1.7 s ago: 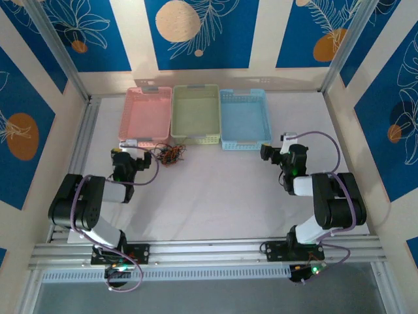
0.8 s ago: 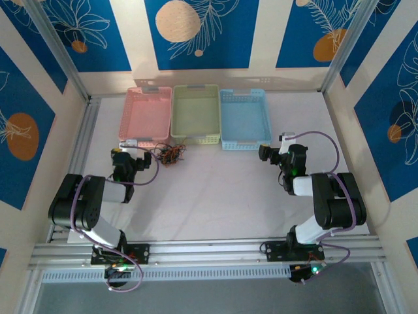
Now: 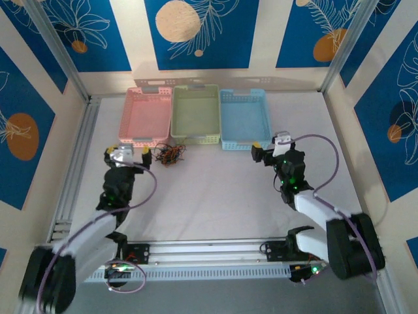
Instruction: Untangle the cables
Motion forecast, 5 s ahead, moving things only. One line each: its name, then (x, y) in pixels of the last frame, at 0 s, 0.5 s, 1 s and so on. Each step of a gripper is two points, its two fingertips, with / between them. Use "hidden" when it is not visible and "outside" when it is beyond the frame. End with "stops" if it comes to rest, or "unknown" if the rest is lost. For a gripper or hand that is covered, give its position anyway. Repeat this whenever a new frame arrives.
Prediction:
green cable: (170, 154) (170, 154) (170, 154) (174, 152) (182, 153) (200, 169) (209, 183) stops
green cable: (168, 156) (168, 156) (168, 156) (172, 154) (180, 156) (197, 173) (205, 186) stops
black cable: (167, 153) (167, 153) (167, 153) (172, 152) (180, 153) (198, 168) (207, 181) stops
black cable: (171, 154) (171, 154) (171, 154) (175, 153) (183, 155) (201, 170) (211, 184) stops
orange cable: (172, 155) (172, 155) (172, 155) (177, 153) (185, 154) (204, 169) (214, 183) stops
orange cable: (170, 154) (170, 154) (170, 154) (175, 152) (183, 153) (202, 168) (211, 182) stops
robot's left gripper: (118, 146)/(144, 146) (127, 159)/(149, 154) (141, 162)/(163, 157) (160, 150)/(181, 149) (178, 148)/(189, 150) (201, 162)/(204, 163) (201, 176)/(214, 180) (186, 174)/(202, 179) (173, 192)/(189, 195) (171, 193)/(186, 196) (169, 195)/(185, 198)
robot's right gripper: (257, 142)/(280, 138) (252, 147)/(272, 144) (245, 151)/(265, 147) (245, 151)/(265, 147) (245, 152)/(265, 148) (245, 152)/(265, 148) (245, 152)/(265, 148) (246, 152)/(266, 148) (220, 167)/(233, 159) (209, 177)/(221, 167) (212, 170)/(213, 170)

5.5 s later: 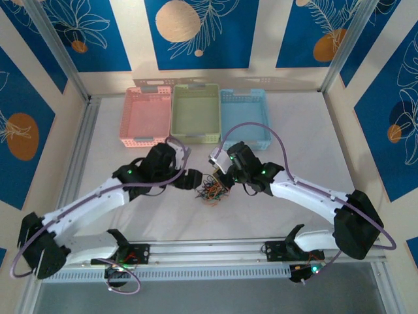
green cable: (213, 188) (213, 189) (213, 189) (208, 184) (206, 170) (211, 158) (215, 152) (236, 142) (257, 131) (266, 127) (258, 133)
green cable: (208, 192) (208, 193) (207, 193) (201, 189) (196, 177) (190, 173) (176, 185) (181, 186) (187, 188) (190, 189) (190, 189)
black cable: (208, 186) (208, 188) (207, 187) (201, 182) (192, 167) (173, 159) (149, 161) (157, 162) (165, 163) (169, 165) (165, 168)
black cable: (213, 190) (213, 191) (213, 191) (207, 187) (202, 175) (194, 168) (178, 172) (189, 169) (201, 167) (207, 166) (206, 170)
orange cable: (214, 191) (214, 192) (213, 192) (209, 187) (207, 174) (201, 164) (189, 166) (201, 169) (214, 171) (220, 174) (218, 179)
orange cable: (212, 190) (212, 191) (211, 191) (207, 186) (204, 172) (194, 162) (175, 163) (186, 164) (197, 165) (202, 166) (200, 169)
robot's left gripper: (185, 173)/(200, 177) (196, 177)/(207, 180) (196, 181)/(206, 183) (200, 176)/(201, 176) (158, 159)/(159, 159) (134, 162)/(135, 162) (103, 159)/(104, 159) (118, 170)/(119, 170) stops
robot's right gripper: (215, 173)/(215, 173) (214, 174)/(214, 174) (213, 174)/(213, 174) (213, 174)/(213, 174) (222, 161)/(222, 161) (248, 150)/(248, 150) (263, 154)/(264, 154) (267, 149)/(267, 149) (305, 108)/(306, 108) (351, 114)/(351, 114) (306, 108)/(306, 109)

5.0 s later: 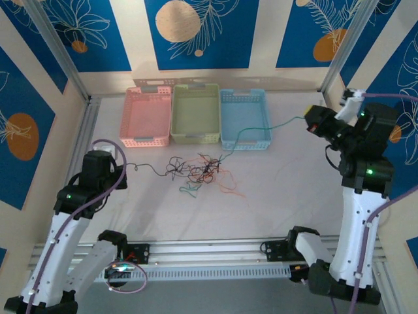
green cable: (258, 133) (238, 164) (238, 183) (237, 188) (234, 191) (234, 191) (234, 191) (234, 190) (234, 184) (246, 171) (276, 149)
black cable: (206, 170) (200, 179) stops
orange cable: (200, 169) (195, 175) stops
robot's right gripper: (308, 108)/(308, 108) (275, 154)/(278, 156) (263, 149)/(280, 153) (241, 191)/(254, 194) (236, 190)/(247, 194) (234, 194)/(243, 197) (234, 197)/(245, 201) (234, 196)/(244, 200) (235, 199)/(237, 200) (257, 175)/(257, 175) (283, 166)/(283, 167)

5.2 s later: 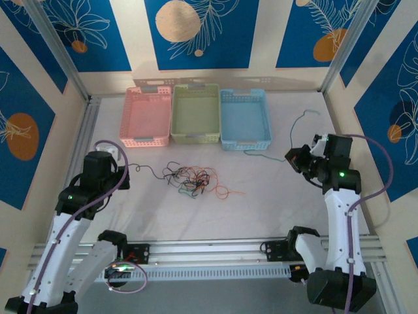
green cable: (288, 140) (269, 109) (248, 100) (238, 104) (240, 111) (242, 114) (246, 124) (250, 121) stops
black cable: (199, 181) (199, 181) (199, 181) (199, 181) (199, 181) (199, 181) (199, 181) (199, 181) (199, 181) (199, 181) (209, 180)
orange cable: (213, 184) (213, 184) (213, 184) (213, 184) (213, 184) (213, 184) (213, 184) (213, 184) (213, 184) (213, 183) (221, 179)
robot's right gripper: (286, 155)/(286, 155) (273, 120)/(273, 120) (254, 108)/(254, 108) (245, 112)/(245, 112) (248, 119)/(248, 119) (252, 122)/(252, 122) (247, 123)/(255, 128) (231, 137)/(240, 140) (216, 179)/(227, 177) (216, 180)/(220, 179) (237, 160)/(237, 160)

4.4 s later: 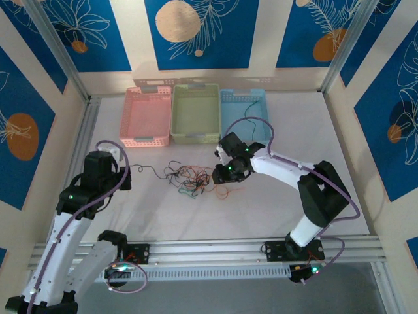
black cable: (199, 181) (201, 180) (242, 179) (246, 171) (236, 154) (241, 162) stops
orange cable: (213, 183) (216, 180) (243, 174) (242, 161) (245, 138) (232, 146) (237, 158) (241, 162) (243, 164) (244, 165) (243, 168)
orange cable: (195, 176) (197, 175) (212, 171) (215, 167) stops
robot's left gripper: (125, 171)/(126, 171) (125, 171)/(126, 171) (118, 171)/(119, 171) (116, 171)/(116, 171) (117, 171)/(118, 171) (119, 171)/(124, 171) (123, 171)/(141, 171) (172, 177)/(185, 182) (222, 181)/(236, 189) (243, 167)/(256, 176) (244, 153)/(259, 160)
robot's right gripper: (216, 181)/(222, 180) (224, 170)/(224, 170) (299, 163)/(299, 163) (273, 155)/(273, 155) (280, 87)/(280, 87) (253, 111)/(254, 111) (265, 152)/(265, 152) (277, 162)/(277, 162) (281, 164)/(281, 164) (283, 164)/(283, 164) (280, 170)/(280, 170)

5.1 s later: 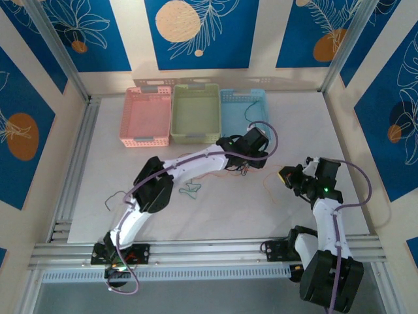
black cable: (163, 180) (163, 180) (163, 180) hidden (159, 188) (159, 189) (159, 190) (159, 190) (159, 190) (165, 184) (187, 208)
black cable: (243, 162) (242, 164) (236, 165) (214, 158) (165, 148) (166, 156) (178, 164) (179, 164) (181, 164) (171, 170) (166, 183)
orange cable: (243, 169) (243, 170) (242, 171) (242, 172) (232, 171) (230, 174) (229, 177) (227, 178) (226, 180) (249, 165) (276, 137)
robot's left gripper: (246, 152)/(261, 158) (242, 159)/(254, 163) (243, 162)/(243, 162) (215, 155)/(215, 156) (151, 141)/(151, 140) (166, 156)/(166, 156) (179, 160)/(179, 160) (181, 161)/(181, 161) (177, 161)/(177, 161) (162, 168)/(163, 168) (157, 179)/(157, 179)
robot's right gripper: (279, 171)/(279, 171) (277, 174)/(277, 174) (276, 176)/(276, 176) (271, 178)/(271, 178) (270, 180)/(270, 180) (264, 180)/(264, 180) (244, 180)/(253, 183) (207, 175)/(219, 167) (198, 171)/(200, 168) (258, 131)/(258, 131) (273, 118)/(273, 118)

